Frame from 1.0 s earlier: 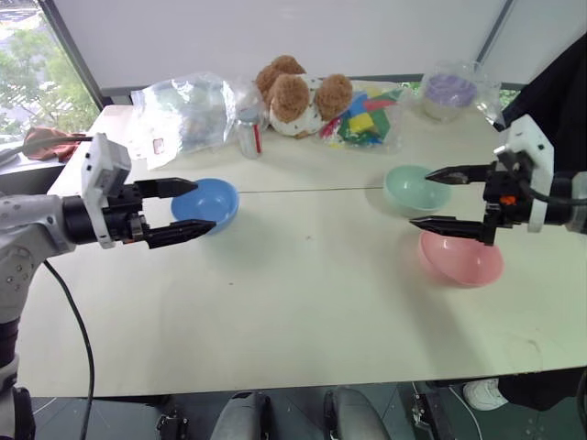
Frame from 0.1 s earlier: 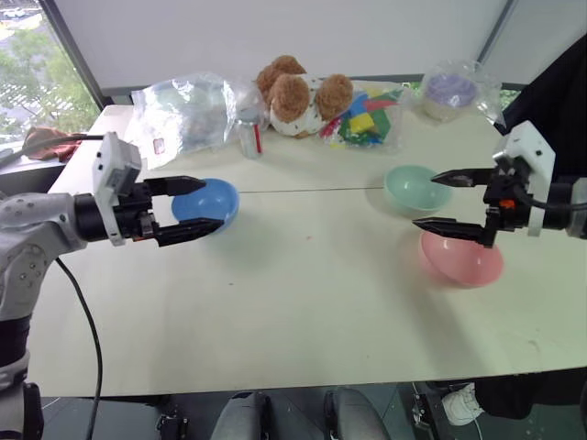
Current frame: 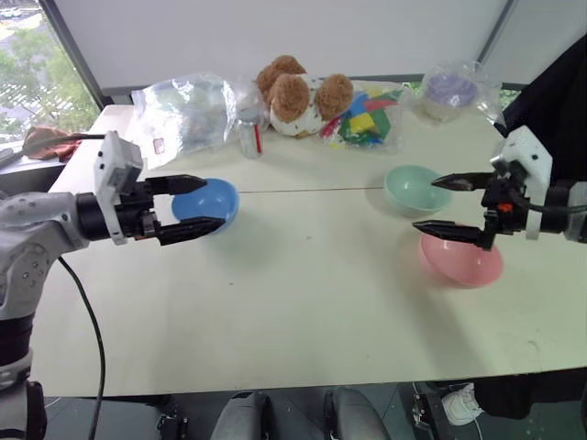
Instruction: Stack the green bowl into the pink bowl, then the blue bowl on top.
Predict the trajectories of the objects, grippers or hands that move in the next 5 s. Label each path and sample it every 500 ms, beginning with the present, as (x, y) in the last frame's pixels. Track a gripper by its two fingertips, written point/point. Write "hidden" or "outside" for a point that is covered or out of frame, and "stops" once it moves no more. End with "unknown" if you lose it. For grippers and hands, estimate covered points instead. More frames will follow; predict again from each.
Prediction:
pink bowl: (460, 256) (438, 239) (415, 223) (364, 212) (340, 226) (315, 240) (306, 241) (305, 240) (313, 239) stops
green bowl: (416, 191) (416, 191) (416, 191) (416, 191) (416, 191) (416, 191) (410, 188) (384, 162) (310, 213) (314, 235) (316, 236)
left gripper: (207, 182)/(226, 221) (208, 183)/(226, 221) (209, 183)/(226, 220) (208, 181)/(226, 218) (204, 171)/(221, 209) (200, 161)/(217, 200) (199, 158)/(217, 198) (198, 157)/(217, 197) (200, 154)/(218, 195) (195, 168)/(216, 207) (185, 201)/(199, 238)
right gripper: (430, 183)/(411, 225) (416, 200)/(400, 231) (403, 217)/(389, 238) (364, 236)/(355, 248) (383, 209)/(373, 233) (402, 181)/(391, 218) (400, 197)/(391, 221) (382, 183)/(372, 198) (327, 235)/(323, 250) (309, 230)/(328, 278) (337, 152)/(328, 203)

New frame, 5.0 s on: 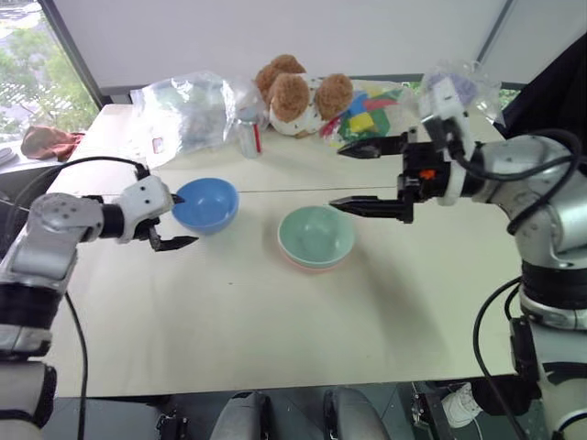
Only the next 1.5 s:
blue bowl: (205, 206) (207, 205) (240, 198) (323, 195)
left gripper: (185, 201)/(199, 238) (204, 213)/(213, 243) (235, 213)/(245, 226) (304, 210)/(310, 230)
right gripper: (337, 152)/(328, 203) (382, 154)/(366, 203) (423, 168)/(402, 213) (439, 182)/(415, 226)

